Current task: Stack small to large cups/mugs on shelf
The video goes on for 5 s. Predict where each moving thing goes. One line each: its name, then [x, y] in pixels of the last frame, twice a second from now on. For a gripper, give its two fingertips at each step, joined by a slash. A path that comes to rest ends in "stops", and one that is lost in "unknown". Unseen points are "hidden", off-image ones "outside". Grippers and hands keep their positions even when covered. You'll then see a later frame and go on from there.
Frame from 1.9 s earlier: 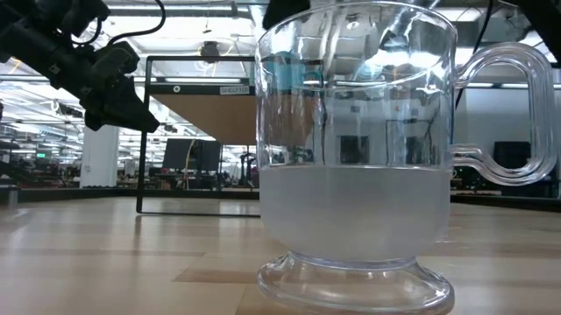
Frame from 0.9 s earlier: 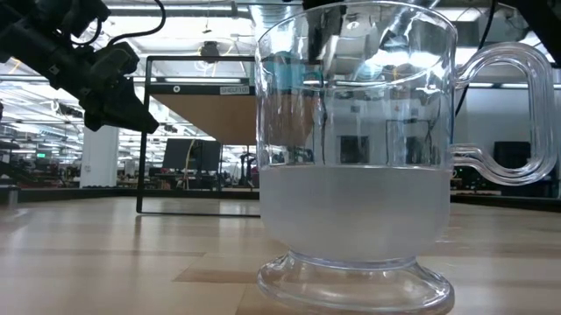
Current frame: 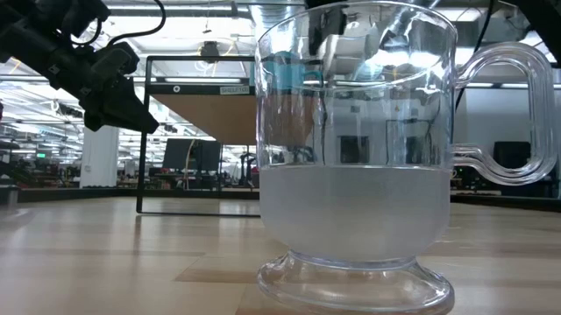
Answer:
teal mug: [286, 74] [284, 74] [275, 75] [270, 76] [262, 78] [258, 79] stops
robot's left gripper: [154, 130]/[156, 126] [154, 130]/[156, 126] [154, 130]/[156, 126] [154, 130]/[156, 126] [154, 130]/[156, 126] [153, 131]/[155, 127] [152, 132]/[154, 128] [156, 123]/[158, 119] [146, 81]/[146, 74] [141, 69]/[141, 61] [138, 66]/[136, 57]
robot's right gripper: [309, 50]/[309, 50] [302, 66]/[302, 66] [297, 74]/[297, 74] [292, 75]/[292, 75] [283, 71]/[283, 71] [283, 85]/[283, 85] [295, 66]/[295, 66] outside [315, 9]/[315, 9] [360, 27]/[360, 27] outside

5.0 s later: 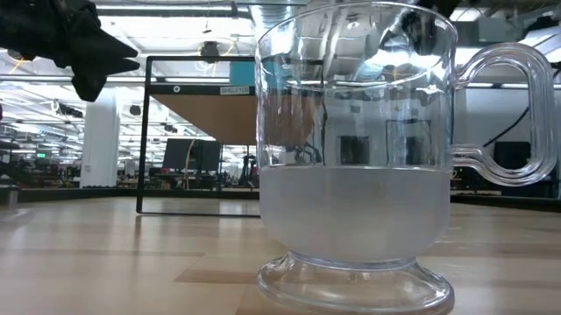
robot's left gripper: [138, 66]/[136, 57] [136, 70]/[134, 61] [134, 78]/[132, 69] [127, 71]/[123, 62] [126, 71]/[122, 61] [126, 71]/[122, 61] [126, 71]/[122, 61] [125, 74]/[121, 64] [122, 81]/[118, 72] stops
robot's right gripper: outside outside outside outside outside outside outside outside outside outside/[366, 49] [384, 55]/[388, 91]

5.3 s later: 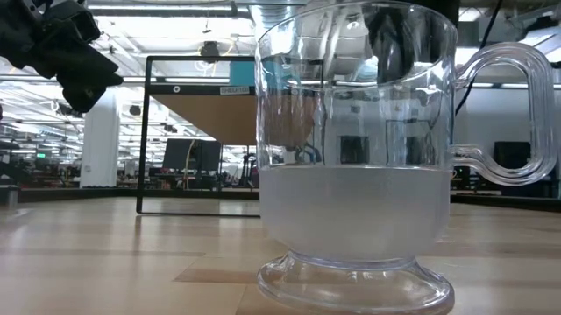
clear footed mug: [368, 157] [368, 157] [368, 157] [368, 157] [368, 157] [412, 162] [421, 163] stops
robot's right gripper: [377, 47]/[382, 85] [365, 36]/[373, 77] [370, 23]/[376, 69] [385, 18]/[388, 60] [387, 17]/[388, 59] [374, 44]/[376, 84] [376, 49]/[377, 76] [365, 38]/[366, 68] [367, 47]/[367, 50] [373, 57]/[372, 65] [388, 46]/[383, 62]

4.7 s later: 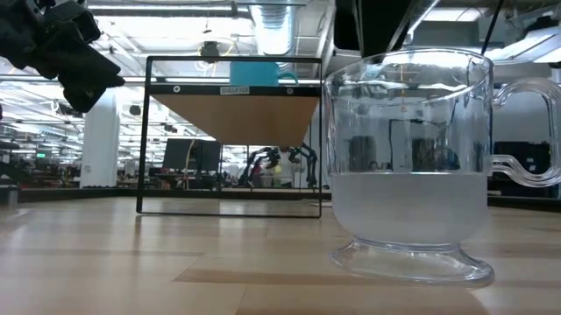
robot's right gripper: [373, 55]/[371, 63] [391, 39]/[382, 68] [390, 23]/[373, 75] [387, 18]/[371, 74] [392, 60]/[377, 108] [381, 71]/[368, 109] [380, 67]/[368, 104] [378, 72]/[366, 103] [377, 73]/[365, 104] [372, 75]/[361, 105] [372, 78]/[364, 101]

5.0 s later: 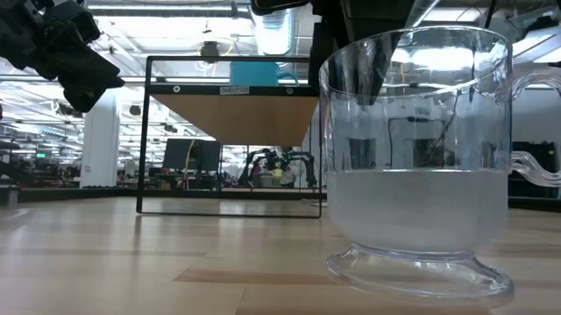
clear footed mug: [425, 160] [422, 157] [437, 114] [352, 48] [316, 31] [309, 0] [309, 2] [294, 28] [293, 41] [296, 57] [295, 59]
robot's right gripper: [372, 78]/[364, 101] [372, 97]/[364, 115] [382, 113]/[382, 114] [342, 50]/[342, 50] [317, 31]/[317, 31] outside outside [302, 27]/[302, 27] [300, 37]/[300, 37] [300, 60]/[300, 60] [295, 60]/[295, 60]

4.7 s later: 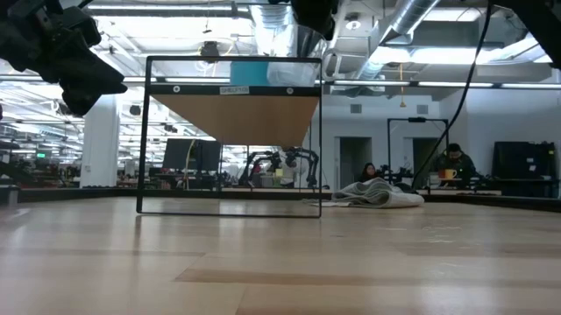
clear footed mug: [296, 58] [293, 59] [291, 62] [291, 66] [290, 66] [290, 66] [290, 66] [299, 67] [302, 67] [296, 67] [289, 66]
robot's right gripper: [299, 61]/[299, 61] [295, 60]/[295, 61] [292, 60]/[293, 62] [284, 57]/[285, 60] [283, 47]/[284, 51] [301, 18]/[302, 23] [315, 29]/[315, 30] [310, 44]/[310, 44] [308, 48]/[308, 48] [285, 43]/[285, 43] [272, 44]/[272, 44]

